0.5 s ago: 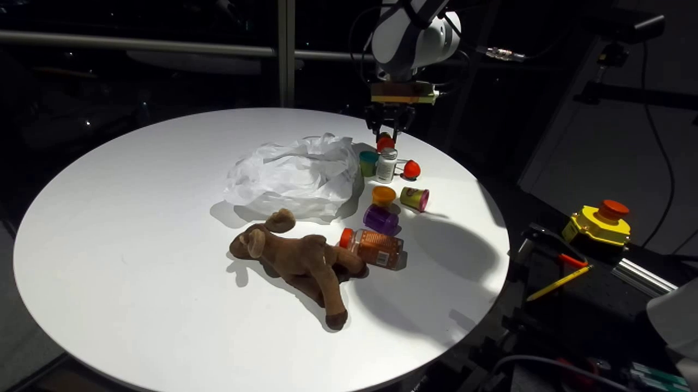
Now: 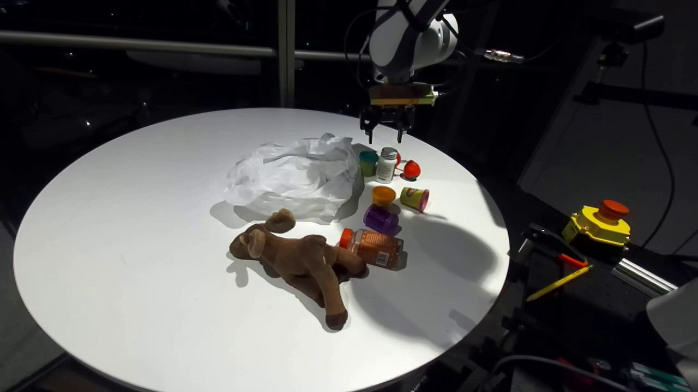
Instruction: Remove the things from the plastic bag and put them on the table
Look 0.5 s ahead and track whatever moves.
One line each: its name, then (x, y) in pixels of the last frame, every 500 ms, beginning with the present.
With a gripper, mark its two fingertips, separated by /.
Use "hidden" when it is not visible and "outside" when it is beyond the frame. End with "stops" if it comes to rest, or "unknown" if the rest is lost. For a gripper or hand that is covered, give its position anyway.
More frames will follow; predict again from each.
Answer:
gripper: (398, 141)/(372, 142) (406, 87)/(374, 91)

